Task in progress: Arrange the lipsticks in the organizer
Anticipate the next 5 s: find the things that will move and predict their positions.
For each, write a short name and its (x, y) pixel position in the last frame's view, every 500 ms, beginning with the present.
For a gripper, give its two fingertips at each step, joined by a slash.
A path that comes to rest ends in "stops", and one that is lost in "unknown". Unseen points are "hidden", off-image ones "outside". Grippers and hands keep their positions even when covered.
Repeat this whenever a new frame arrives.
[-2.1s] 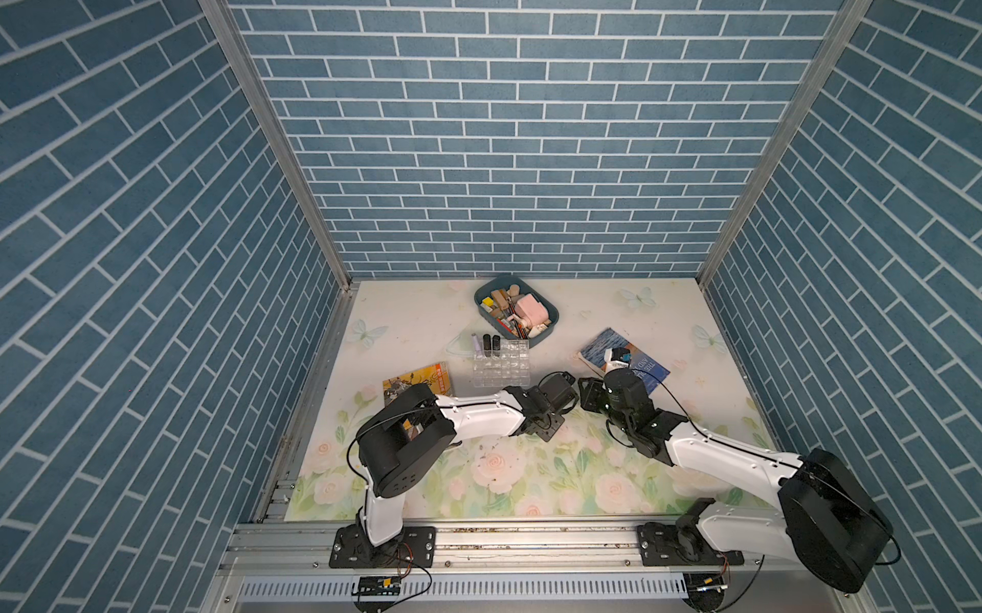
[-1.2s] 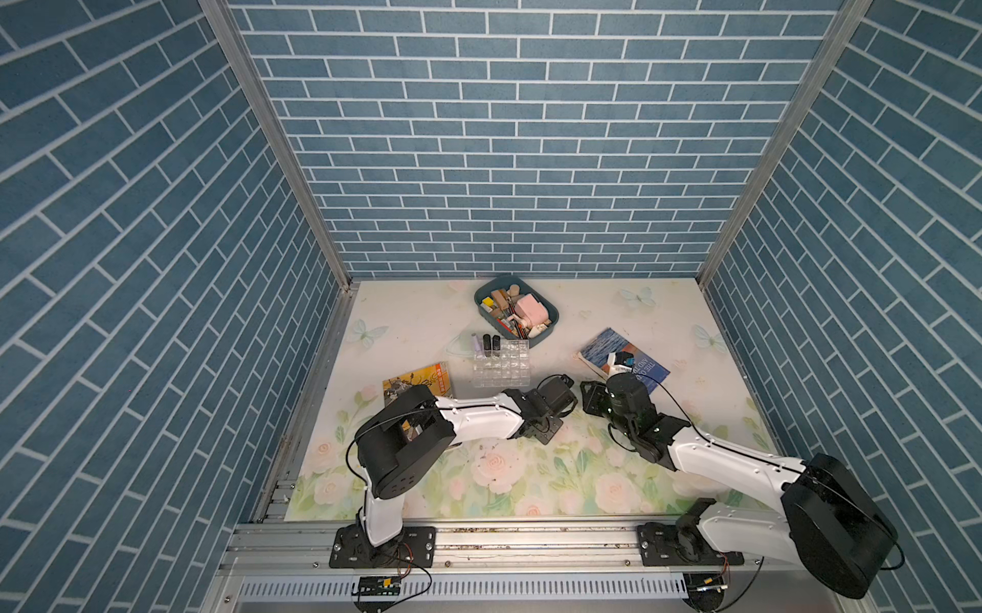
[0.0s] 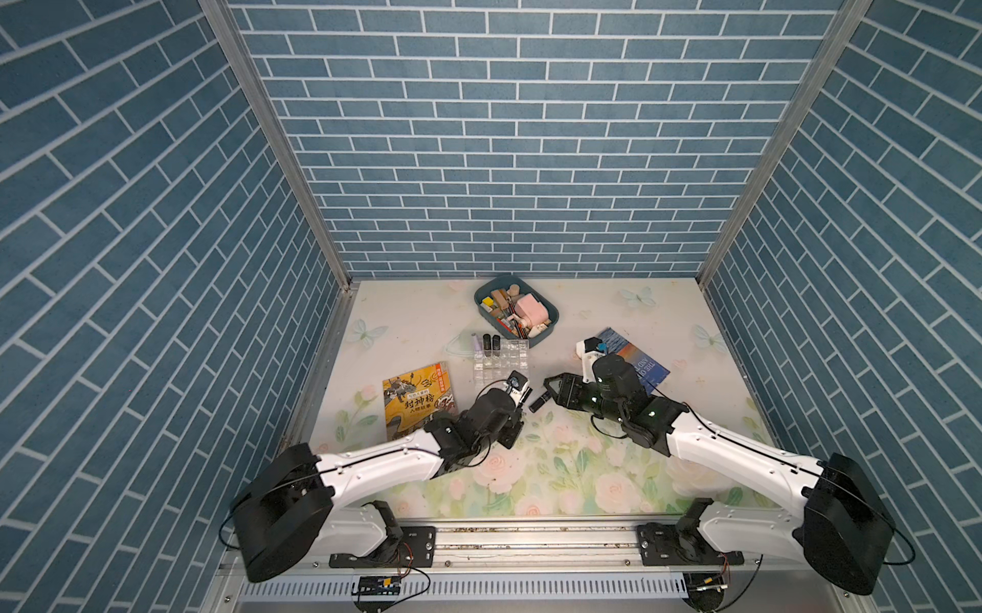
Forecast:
black lipstick: (539, 402) (523, 386) (520, 391) (529, 372) (525, 357) (512, 349) stops
robot's left gripper: (513, 407)/(521, 411) (516, 395)/(523, 400) (515, 398)/(522, 404) (505, 391)/(522, 401) (436, 365)/(458, 362) (441, 376)/(462, 374) (443, 377)/(463, 375) (446, 375)/(468, 373) (506, 403)/(527, 411) (533, 406)/(549, 415) (540, 413)/(546, 417)
robot's right gripper: (545, 382)/(560, 385) (525, 385)/(539, 387) (521, 383)/(530, 385) (522, 371)/(527, 372) (519, 342)/(526, 340) (504, 332)/(511, 329) (502, 331)/(508, 328) (500, 335)/(510, 331) (561, 334)/(572, 334) (585, 362)/(596, 363) (587, 363)/(598, 364)

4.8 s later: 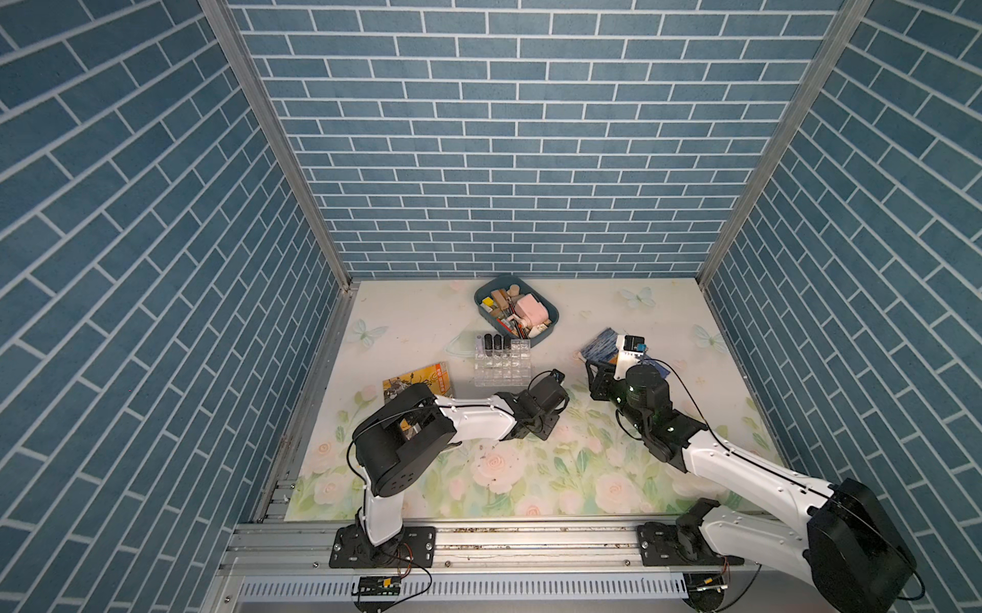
black lipstick: hidden (548, 394) (549, 394) (546, 393) (546, 381) (536, 361) hidden hidden hidden (516, 343) (516, 343)
robot's left gripper: (537, 411)/(547, 417) (530, 410)/(536, 415) (544, 404)/(550, 410) (539, 396)/(546, 401) (532, 387)/(546, 397) (459, 376)/(481, 377) (445, 383)/(467, 382) (446, 382)/(468, 381) (447, 383)/(469, 382) (440, 378)/(463, 377) (366, 388)/(404, 374)
robot's right gripper: (587, 362)/(598, 363) (574, 372)/(587, 374) (546, 374)/(558, 376) (545, 381)/(556, 384) (543, 372)/(548, 374) (540, 337)/(547, 338) (518, 327)/(526, 328) (516, 329)/(524, 330) (512, 327)/(523, 329) (521, 321)/(536, 324) (652, 343)/(695, 350)

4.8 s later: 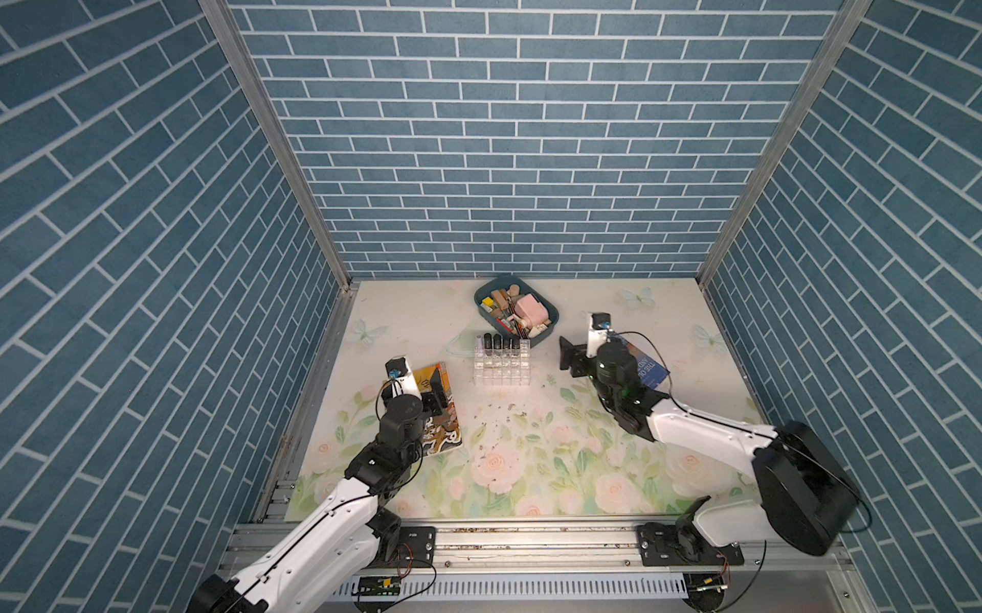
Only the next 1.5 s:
robot's left gripper: (405, 376)/(437, 371) (364, 380)/(401, 368) (378, 364)/(416, 360) (376, 360)/(414, 356)
robot's right gripper: (564, 338)/(599, 334) (664, 367)/(705, 377) (661, 365)/(702, 372) (659, 358)/(700, 365)

